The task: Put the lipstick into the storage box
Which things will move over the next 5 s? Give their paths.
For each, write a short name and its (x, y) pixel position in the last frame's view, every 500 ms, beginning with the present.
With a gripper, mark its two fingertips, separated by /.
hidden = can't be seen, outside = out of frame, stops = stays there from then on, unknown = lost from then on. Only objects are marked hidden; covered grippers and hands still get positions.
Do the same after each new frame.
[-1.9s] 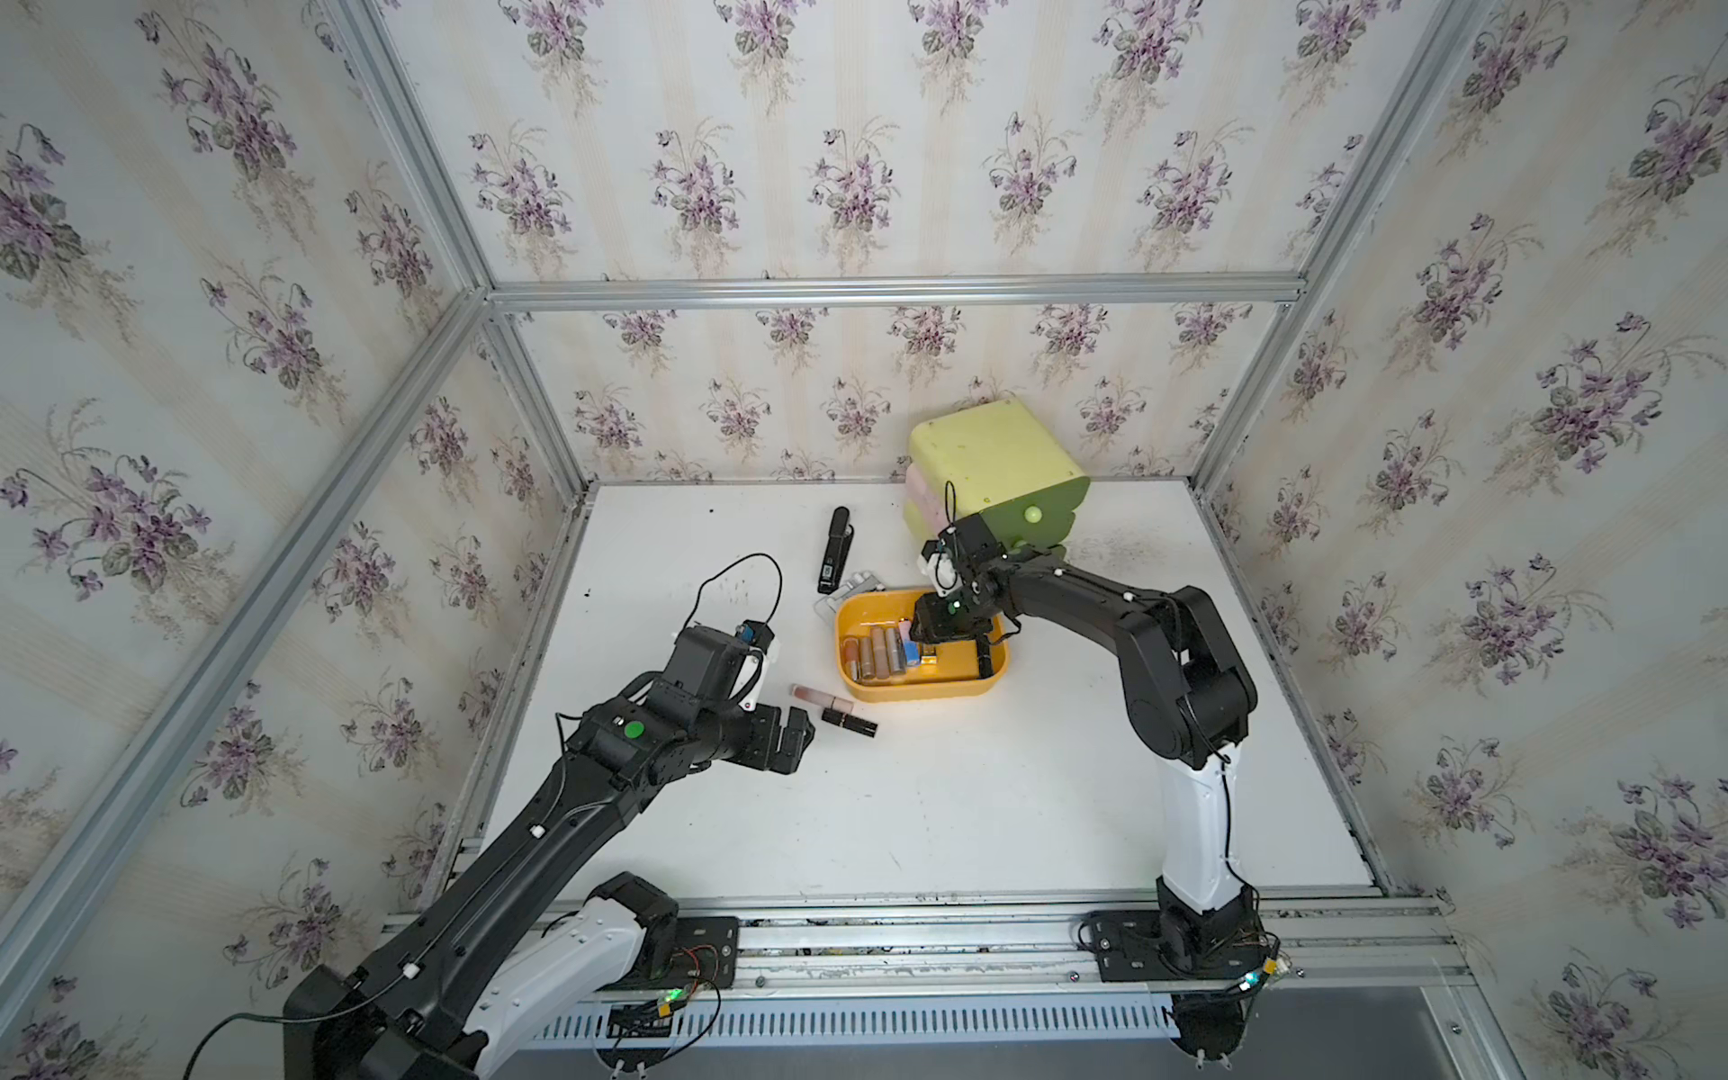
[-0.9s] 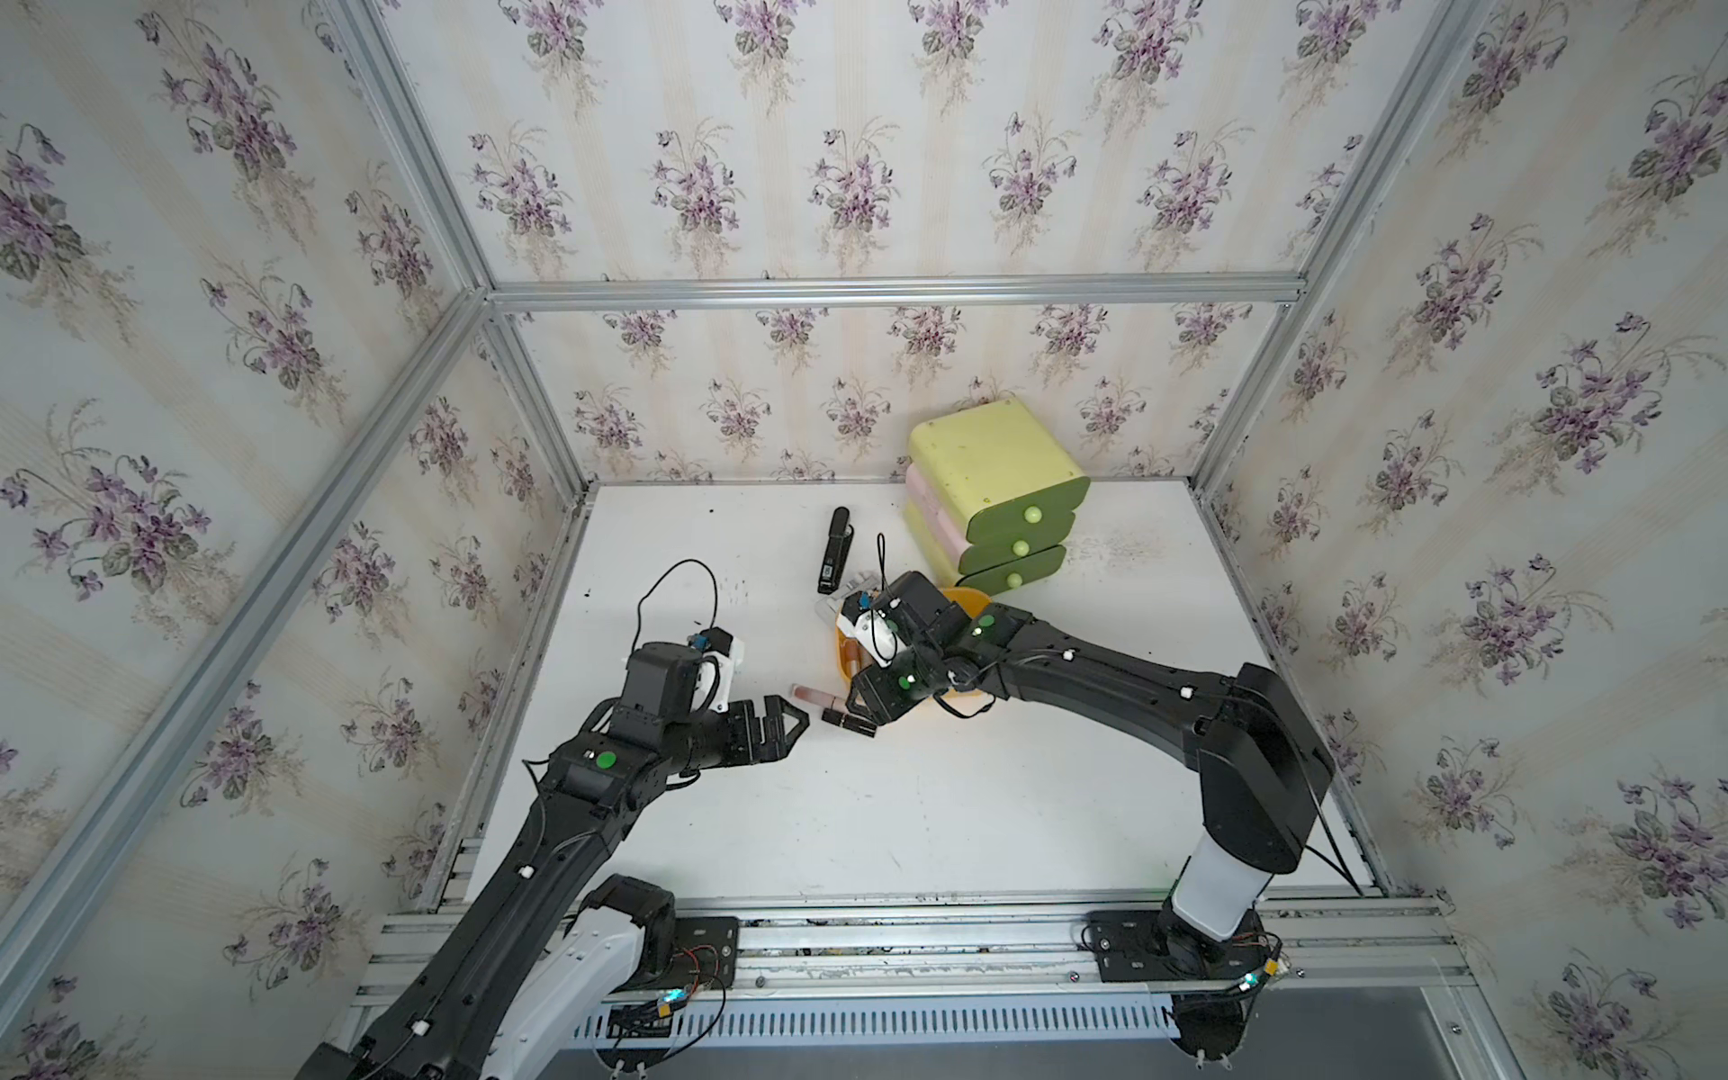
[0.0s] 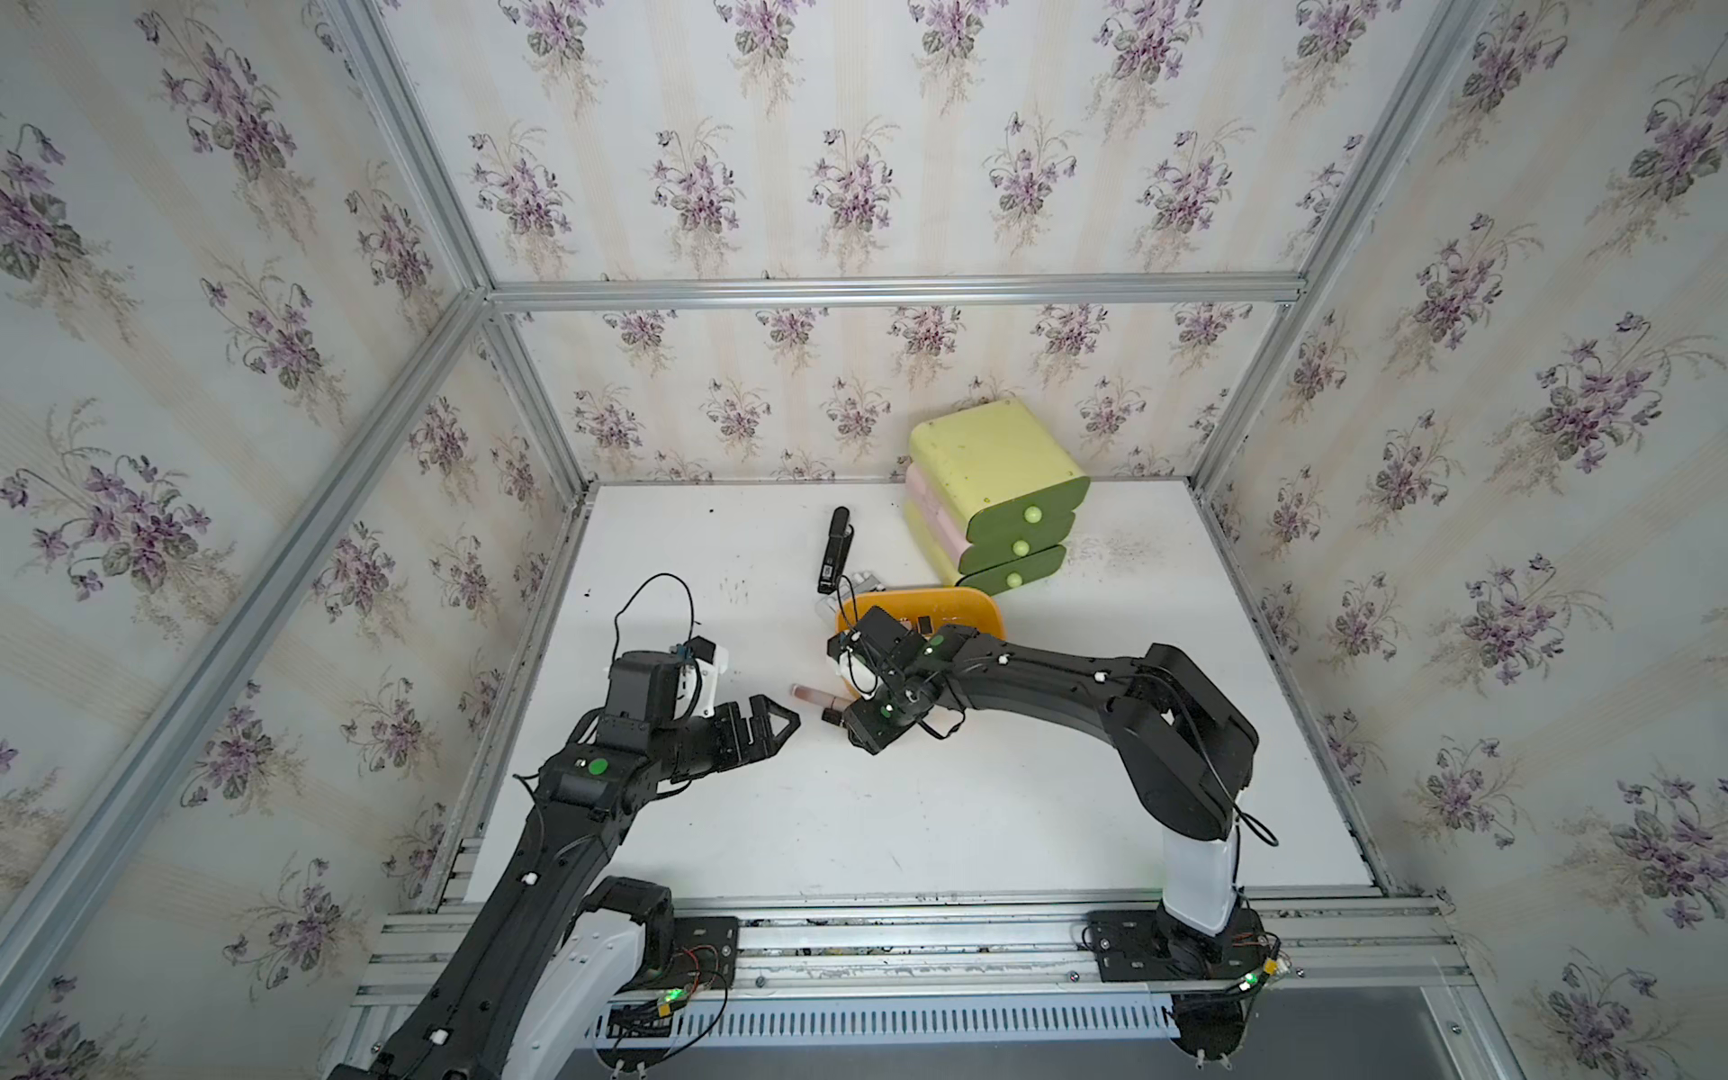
black lipstick: (848, 721) (848, 721) (848, 721) (845, 719) (842, 696) (892, 627) (955, 616) (959, 620) (955, 628) (951, 637) (945, 648)
robot's left gripper: (745, 738)/(797, 720) (743, 742)/(796, 724) (742, 744)/(794, 726) (742, 744)/(794, 726) (739, 736)/(791, 720) (752, 716)/(800, 703) (772, 714)/(819, 704) stops
robot's right gripper: (852, 740)/(878, 720) (851, 742)/(876, 721) (849, 741)/(868, 725) (851, 740)/(861, 731) (832, 718)/(843, 709) (882, 644)/(893, 640) (957, 626)/(968, 628) (953, 631)/(963, 634) stops

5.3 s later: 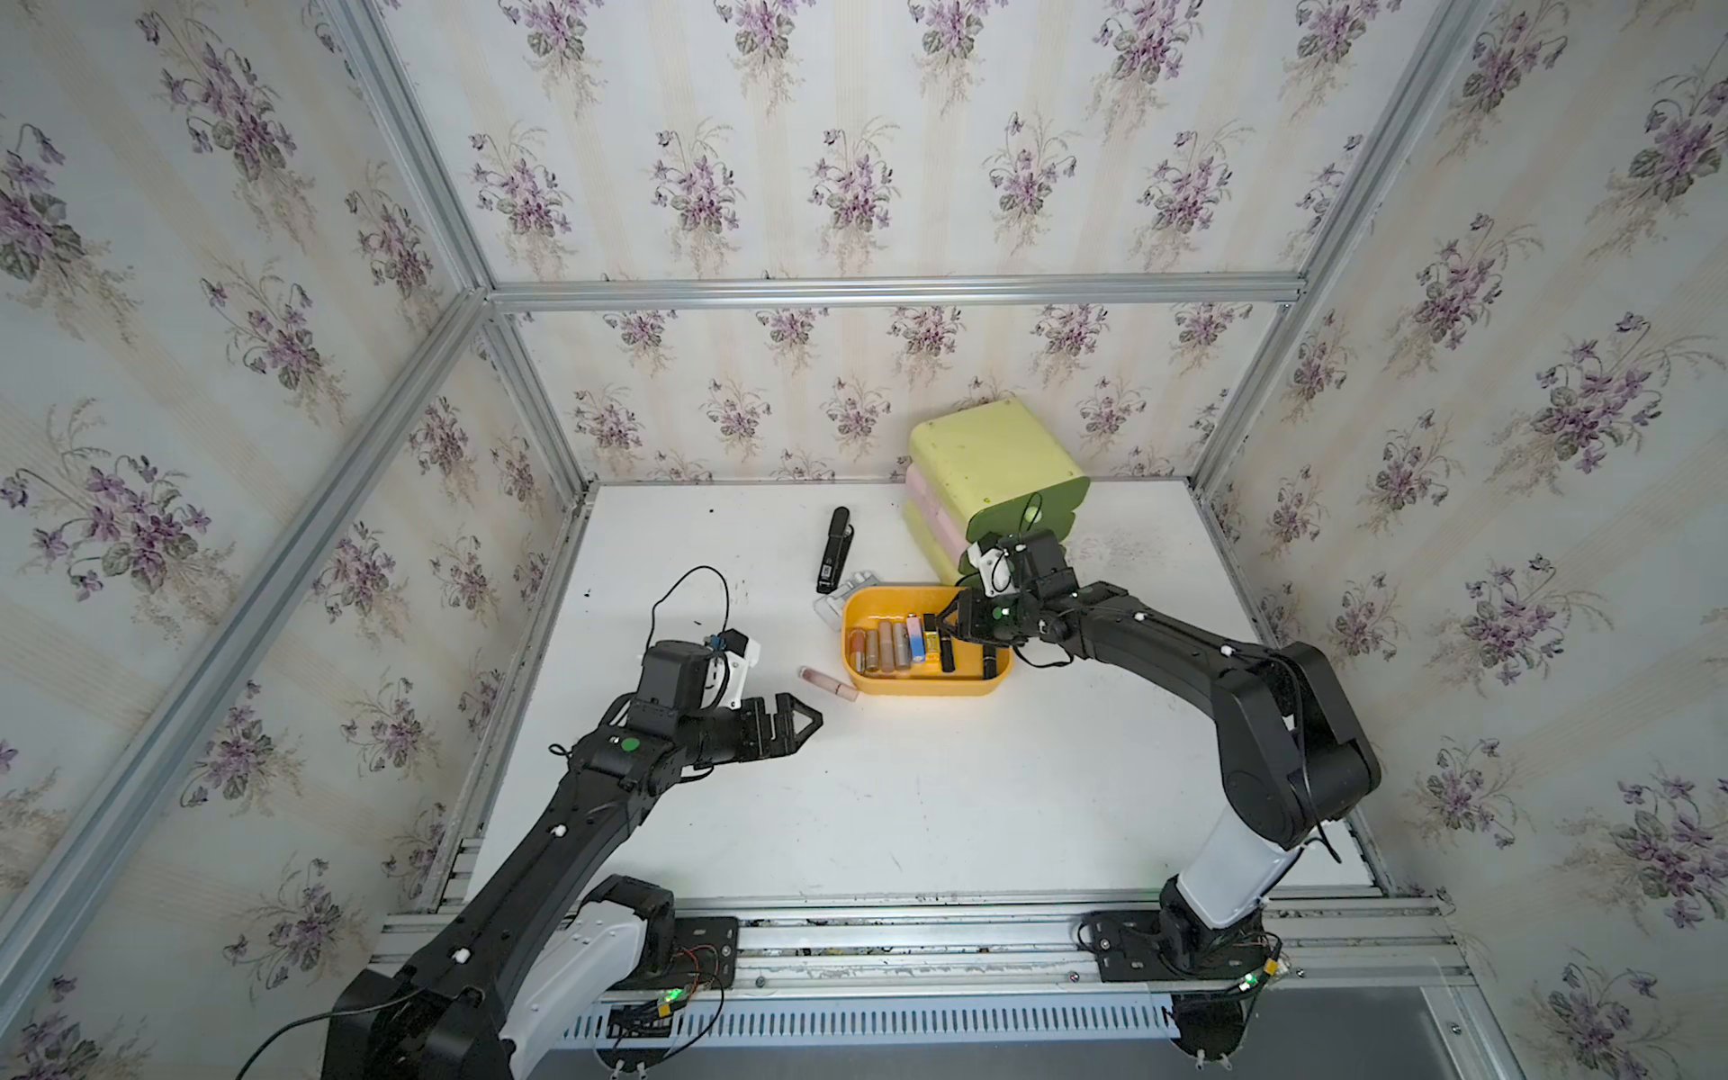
pink lipstick: (826, 683) (826, 683) (826, 683) (826, 683) (824, 688) (821, 694) (818, 699) (840, 671) (922, 644) (972, 638) (982, 639)
robot's left gripper: (769, 729)/(820, 720) (747, 737)/(803, 721) (715, 746)/(774, 724) (704, 755)/(765, 731) (703, 757)/(765, 734) (703, 757)/(765, 734) (704, 757)/(765, 734) (727, 733)/(783, 721) (767, 711)/(810, 703) (876, 668)/(918, 680) (931, 632)/(975, 645)
robot's right gripper: (936, 622)/(955, 626) (851, 643)/(873, 635) (799, 683)/(820, 666) (805, 694)/(827, 674) (809, 702)/(831, 681) (817, 718)/(835, 701) (823, 720)/(832, 712) (832, 698)/(840, 692) (925, 658)/(931, 658) (994, 663)/(997, 664) (993, 664)/(995, 665)

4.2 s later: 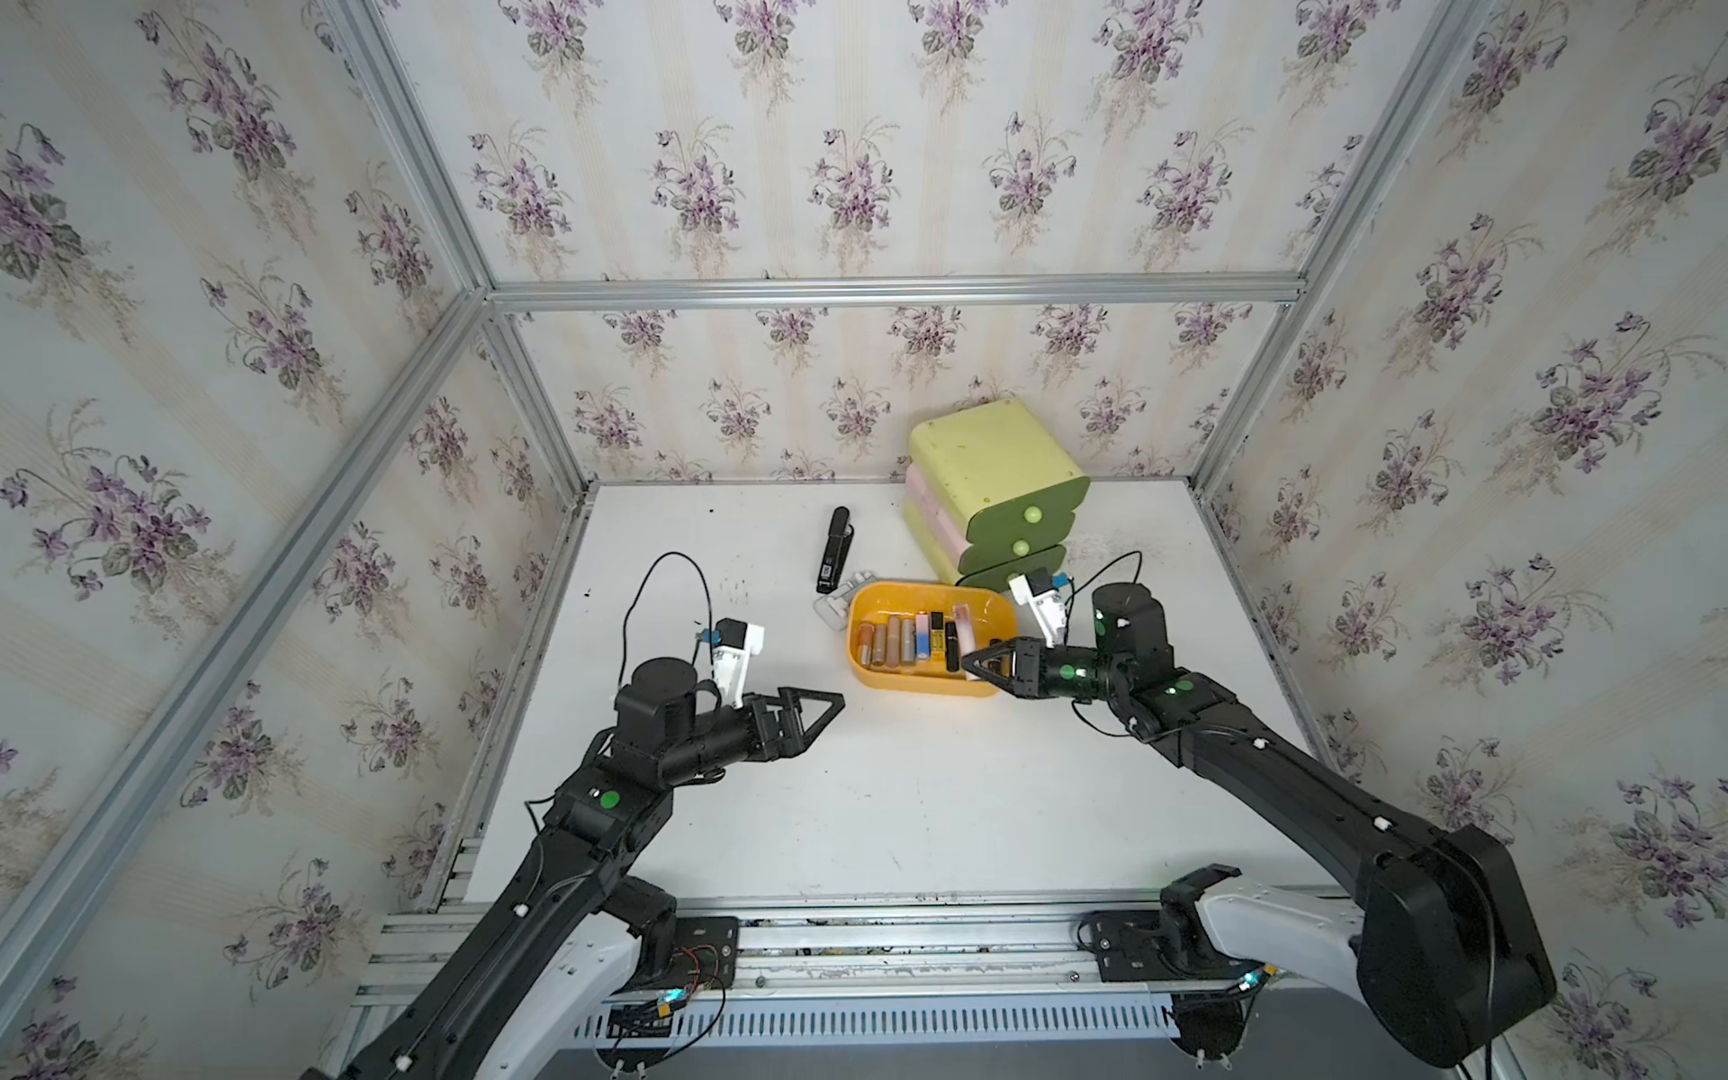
robot's left gripper: (802, 704)/(842, 700) (904, 642)/(947, 655) (942, 628)/(986, 640) (965, 626)/(1001, 635) (974, 631)/(1000, 637) (987, 640)/(999, 643) (988, 643)/(996, 644) (973, 642)/(982, 644) (973, 637)/(983, 638) (968, 648)/(979, 649) (960, 653)/(978, 653)
robot's right gripper: (964, 662)/(969, 662) (993, 665)/(996, 666) (993, 662)/(995, 663) (989, 663)/(991, 664) (986, 667)/(989, 667) (985, 664)/(988, 666) (983, 662)/(989, 665) (985, 652)/(998, 656) (1009, 637)/(1029, 641) stops

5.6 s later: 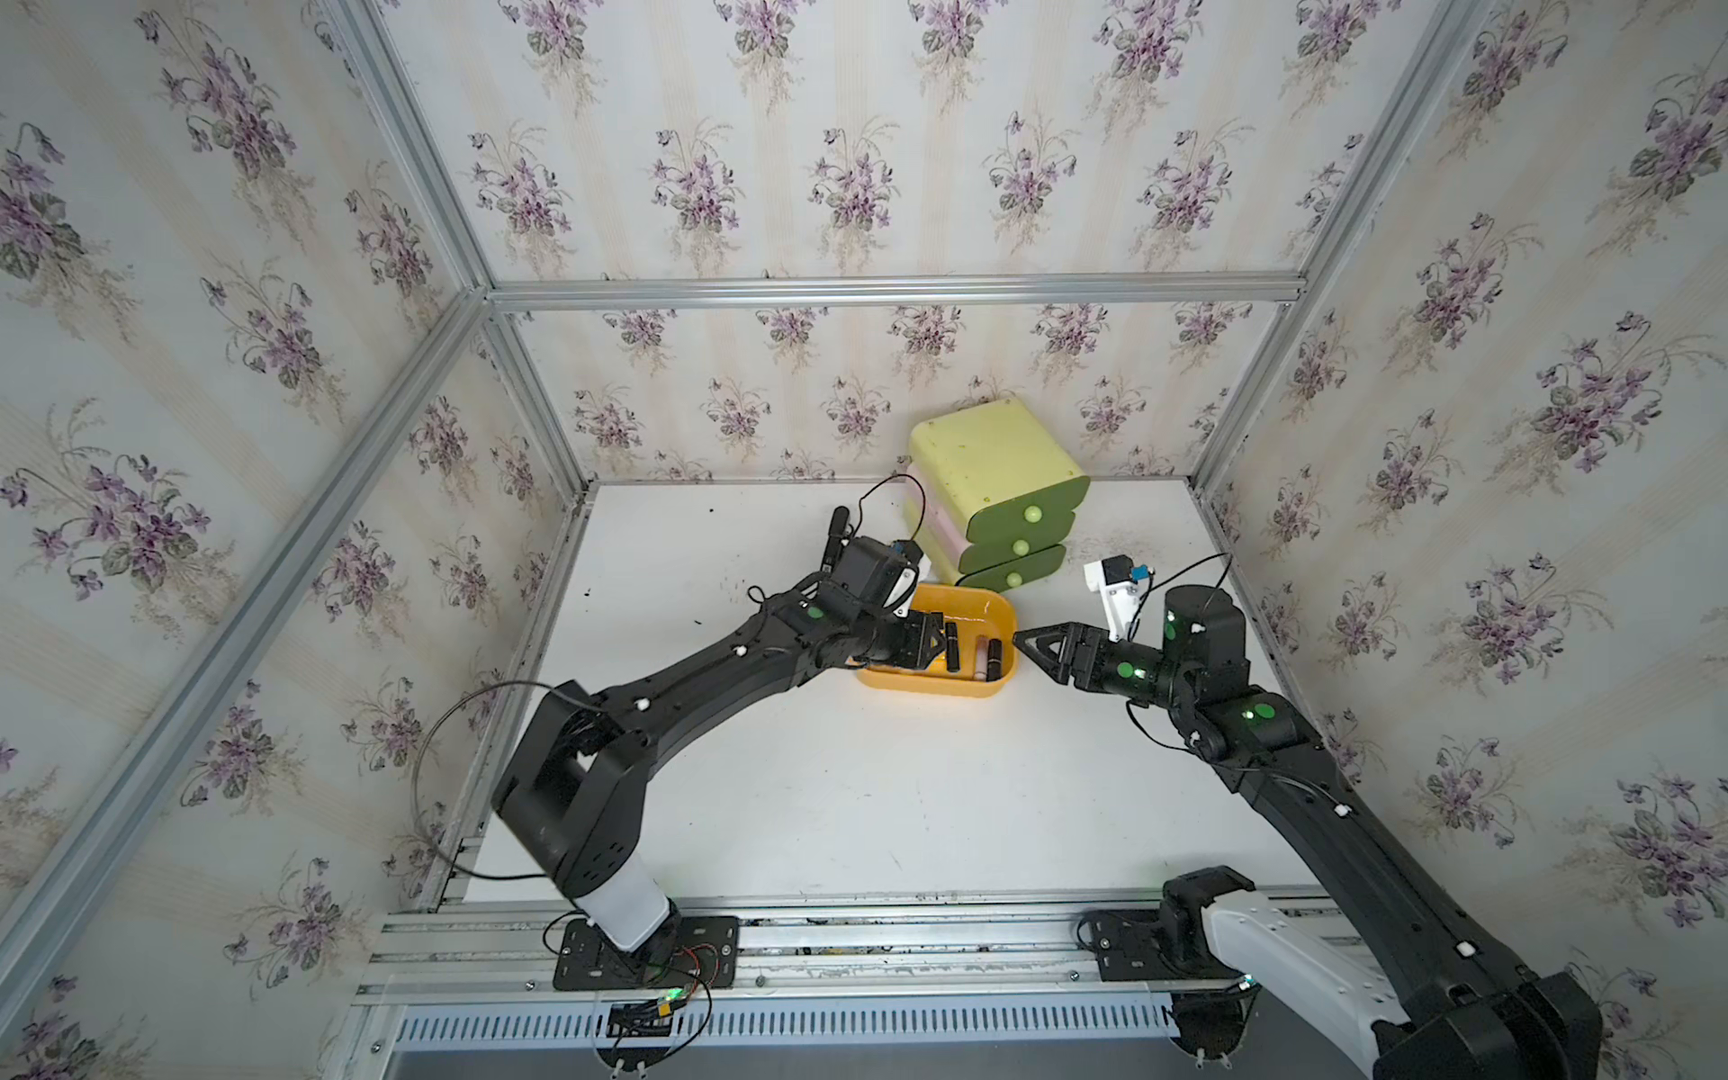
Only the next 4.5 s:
robot's left gripper: (921, 640)/(945, 644) (775, 638)/(847, 656) (662, 679)/(743, 686) (620, 679)/(699, 671) (605, 669)/(678, 652) (604, 660)/(675, 646) (616, 650)/(685, 640) (629, 639)/(696, 632) (652, 620)/(718, 621) (652, 624)/(718, 625)
robot's right gripper: (1015, 638)/(1037, 642) (1040, 590)/(1072, 598) (1072, 603)/(1113, 606) (1080, 625)/(1131, 624) (1100, 615)/(1148, 618) stops

